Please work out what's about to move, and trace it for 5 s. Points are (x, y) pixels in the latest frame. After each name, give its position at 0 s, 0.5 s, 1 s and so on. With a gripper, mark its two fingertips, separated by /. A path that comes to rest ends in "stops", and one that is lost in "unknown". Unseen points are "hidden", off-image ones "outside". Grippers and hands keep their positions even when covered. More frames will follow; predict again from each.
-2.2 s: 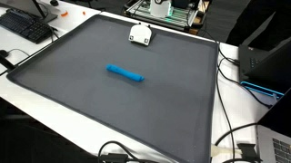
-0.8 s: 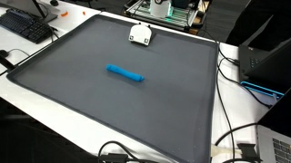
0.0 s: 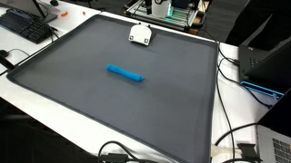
white dough scraper: (140, 35) (140, 35) (140, 35) (140, 35) (140, 35) (139, 35) (138, 35) (137, 33) (136, 29) (139, 24) (148, 16)
gripper: (149, 6)/(149, 14) (147, 16)/(147, 25) (146, 24)/(145, 33) (144, 28)/(142, 37) (143, 30)/(140, 38) (142, 34)/(139, 40) (141, 38)/(140, 39) (139, 38)/(138, 38) (137, 35)/(136, 35) (142, 26)/(142, 26) (150, 19)/(150, 19)

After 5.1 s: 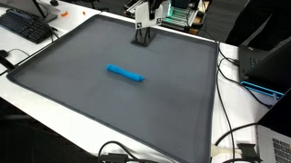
white dough scraper: (149, 15) (153, 24) (152, 31) (152, 34) (148, 46) (139, 60) (135, 67) (133, 71) (132, 73) (132, 76) (137, 77)
gripper: (151, 19)/(151, 19) (155, 27)/(156, 28) (154, 32)/(155, 32) (155, 33)/(155, 33) (150, 46)/(151, 47) (140, 59)/(141, 59) (137, 65)/(138, 66) (136, 70)/(137, 70) (135, 71)/(136, 72) (136, 73)/(136, 73) (136, 74)/(137, 74)

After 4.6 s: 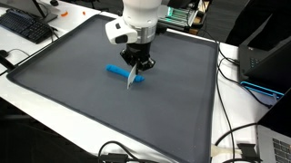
white dough scraper: (132, 76) (138, 77) (145, 78) (142, 77) (129, 72) (125, 71) (125, 71) (126, 71) (126, 72) stops
gripper: (136, 73)/(136, 73) (137, 74)/(137, 74) (147, 74)/(147, 74) (145, 74)/(146, 74) (132, 69)/(133, 69) (128, 67)/(129, 67) (129, 67)/(129, 68) (129, 67)/(129, 68) (129, 68)/(130, 68) (129, 69)/(130, 69) (131, 69)/(132, 69)

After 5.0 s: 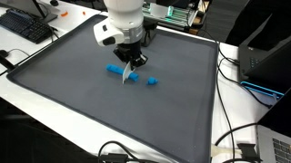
white dough scraper: (128, 72) (130, 72) (125, 69) (119, 66) (117, 66) (118, 67) (118, 68) (118, 69) stops
gripper: (131, 69)/(132, 69) (133, 68)/(134, 68) (131, 65)/(132, 66) (123, 62)/(124, 63) (120, 62)/(121, 62) (121, 64)/(122, 64) (121, 65)/(122, 65) (122, 66)/(122, 66) (122, 66)/(123, 67) stops

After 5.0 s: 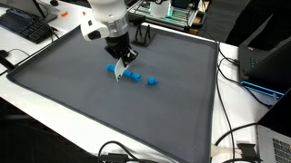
white dough scraper: (121, 69) (117, 65) (112, 62) (111, 63) (111, 64) (112, 65) (113, 66) (114, 65) (116, 59) (118, 51) (121, 42)
gripper: (124, 66)/(125, 66) (120, 62)/(121, 62) (115, 59)/(115, 60) (114, 59)/(115, 60) (114, 61)/(115, 61) (115, 63)/(116, 63) (116, 63)/(117, 64) (117, 63)/(118, 63) (121, 59)/(122, 59) (119, 54)/(120, 55) (123, 43)/(123, 43)

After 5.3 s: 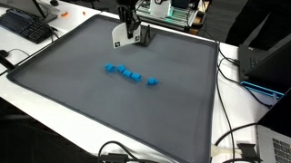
white dough scraper: (126, 35) (135, 32) (139, 31) (141, 30) (141, 31) (140, 32) (139, 33) stops
gripper: (129, 37)/(129, 38) (138, 35)/(138, 36) (141, 34)/(141, 34) (144, 33)/(144, 34) (144, 34)/(144, 34) (141, 34)/(141, 35) (141, 36)/(141, 36) stops

